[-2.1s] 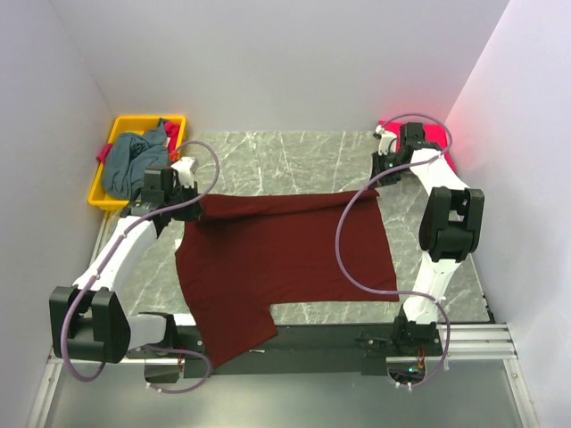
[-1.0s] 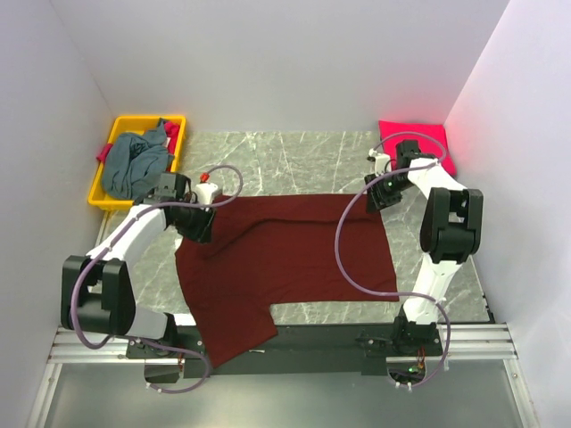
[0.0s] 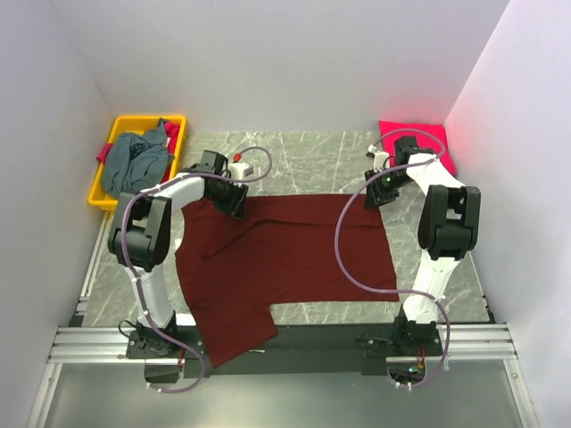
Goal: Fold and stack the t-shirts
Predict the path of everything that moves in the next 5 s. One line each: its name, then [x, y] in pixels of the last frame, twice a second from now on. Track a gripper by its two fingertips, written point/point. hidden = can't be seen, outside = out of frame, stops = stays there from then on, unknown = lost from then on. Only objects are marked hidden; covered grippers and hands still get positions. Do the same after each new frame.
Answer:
dark red t-shirt: [273, 260] [273, 260] [273, 260] [273, 260] [273, 260] [273, 260] [273, 260] [273, 260] [273, 260] [273, 259] [276, 246]
robot's left gripper: [236, 213]/[244, 217] [236, 212]/[245, 216] [243, 210]/[245, 212] [240, 210]/[244, 213] [236, 214]/[243, 218] [240, 216]/[240, 216] [253, 232]/[254, 232] [250, 240]/[254, 244] [196, 218]/[204, 219] [187, 229]/[195, 228] [189, 212]/[197, 211]
robot's right gripper: [365, 208]/[370, 208] [365, 209]/[370, 209] [365, 210]/[370, 209] [365, 210]/[370, 210] [365, 210]/[370, 210] [365, 211]/[370, 210] [365, 211]/[370, 210] [365, 212]/[370, 211] [365, 219]/[370, 218] [370, 223]/[376, 222] [372, 206]/[379, 205]

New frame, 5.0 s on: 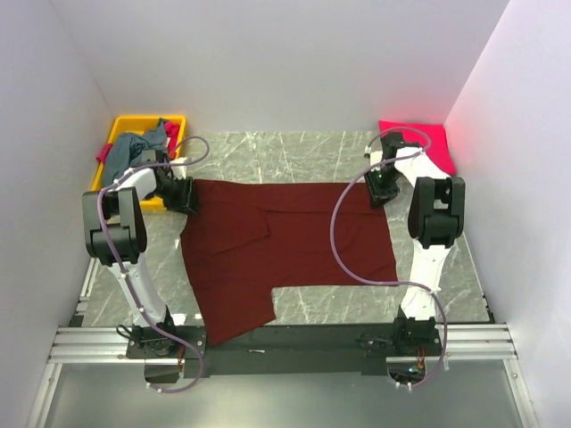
dark red t-shirt: [276, 246] [276, 246] [276, 246] [276, 246] [276, 246] [276, 246] [276, 246] [275, 238] [275, 231] stops
robot's left gripper: [189, 212]/[197, 212] [188, 202]/[198, 202] [194, 231]/[203, 231] [195, 226]/[204, 226] [206, 242]/[217, 244] [202, 242]/[215, 245] [202, 205]/[213, 207] [208, 203]/[217, 204] [212, 186]/[222, 186] [198, 181]/[216, 188] [190, 252]/[197, 266]
robot's right gripper: [372, 207]/[379, 206] [367, 204]/[375, 203] [361, 220]/[367, 218] [363, 215]/[369, 214] [371, 210]/[378, 208] [374, 211]/[380, 209] [372, 206]/[380, 203] [365, 192]/[368, 191] [362, 182]/[366, 181] [362, 172]/[381, 165] [369, 263]/[378, 254]

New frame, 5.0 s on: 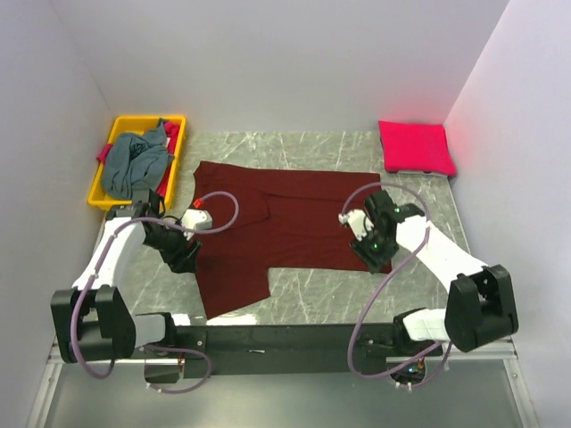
dark red t-shirt: [276, 229] [276, 229] [276, 229] [276, 229] [276, 229] [276, 229] [275, 230] [275, 231] [278, 220] [279, 214] [279, 211]
robot's left gripper: [189, 256]/[196, 269] [187, 256]/[194, 272] [188, 259]/[196, 274] [190, 258]/[198, 273] [192, 259]/[199, 274] [197, 263]/[202, 276] [201, 270]/[201, 271] [194, 273]/[194, 273] [194, 243]/[194, 243] [197, 224]/[197, 224] [200, 216]/[200, 216]
robot's right gripper: [372, 271]/[380, 262] [375, 273]/[383, 263] [375, 272]/[382, 263] [380, 272]/[385, 266] [382, 271]/[384, 269] [384, 269]/[384, 269] [385, 268]/[385, 268] [392, 267]/[392, 267] [392, 243]/[392, 243] [388, 221]/[388, 221] [384, 214]/[384, 214]

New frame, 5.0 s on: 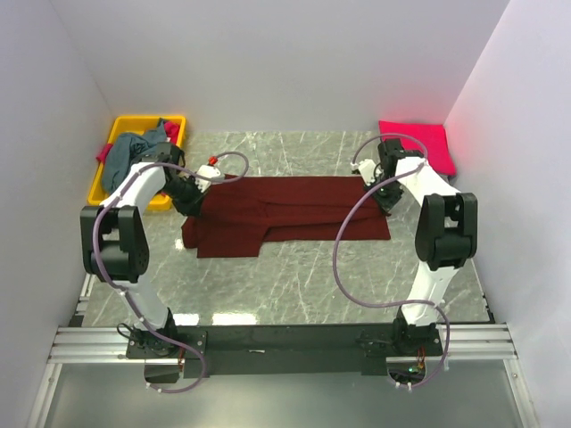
robot's left gripper: [200, 216]/[200, 216] [201, 211]/[201, 211] [201, 209]/[203, 211] [177, 214]/[185, 218] [183, 231]/[191, 234] [187, 234]/[193, 236] [187, 246]/[187, 246] [185, 252]/[193, 257] [196, 254]/[205, 262] [206, 259]/[206, 259] [218, 221]/[218, 221]
robot's right gripper: [384, 214]/[384, 214] [382, 212]/[382, 212] [379, 205]/[385, 201] [391, 214]/[399, 213] [381, 224]/[390, 224] [384, 226]/[384, 226] [386, 232]/[387, 232] [377, 219]/[384, 219] [355, 226]/[362, 225] stops

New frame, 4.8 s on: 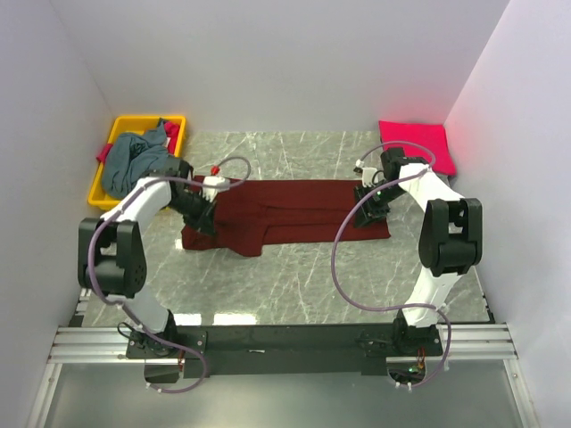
dark red t-shirt: [282, 212] [283, 211] [283, 211] [283, 211] [283, 211] [283, 211] [283, 211] [282, 214] [284, 217] [285, 218] [280, 238]
robot's left gripper: [215, 235]/[215, 235] [211, 200]/[211, 200] [210, 186]/[214, 187] [210, 192]/[218, 193] [232, 215]/[242, 218] [240, 214]/[248, 218] [243, 206]/[253, 211] [226, 218]/[234, 220] [226, 201]/[232, 201] [223, 176]/[235, 179] [223, 193]/[234, 194]
robot's right gripper: [354, 227]/[360, 226] [360, 229]/[365, 228] [369, 228]/[372, 227] [374, 230]/[375, 230] [370, 216]/[373, 215] [367, 213]/[371, 213] [364, 218]/[368, 217] [350, 230]/[353, 229] [332, 269]/[334, 268] [325, 248]/[327, 246] [319, 264]/[320, 263]

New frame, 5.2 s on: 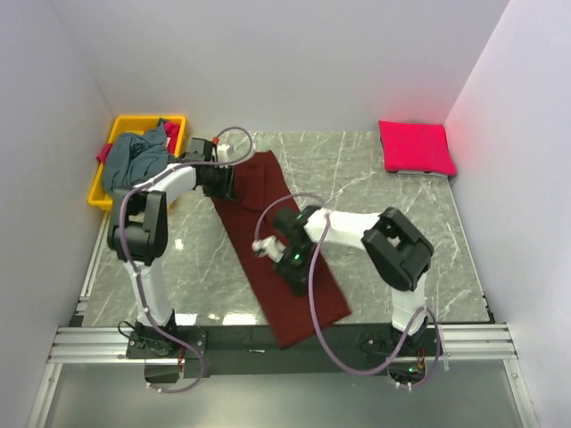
dark red t-shirt: [277, 247] [280, 239] [279, 239] [279, 238] [280, 221] stops
robot's left gripper: [226, 198]/[236, 199] [256, 172]/[265, 174] [245, 170]/[256, 173] [251, 209]/[258, 210] [253, 194]/[260, 194] [236, 182]/[255, 185] [211, 168]/[231, 192] [230, 277]/[228, 309] [243, 290]/[239, 308] [244, 289]/[241, 303] [241, 296]/[241, 296]
robot's right gripper: [296, 294]/[298, 292] [302, 242]/[305, 239] [298, 210]/[302, 208] [292, 213]/[297, 212] [297, 185]/[301, 185] [296, 171]/[310, 170] [322, 170]/[339, 151] [322, 293]/[325, 268] [311, 304]/[310, 286] [311, 302]/[310, 293] [311, 299]/[311, 299]

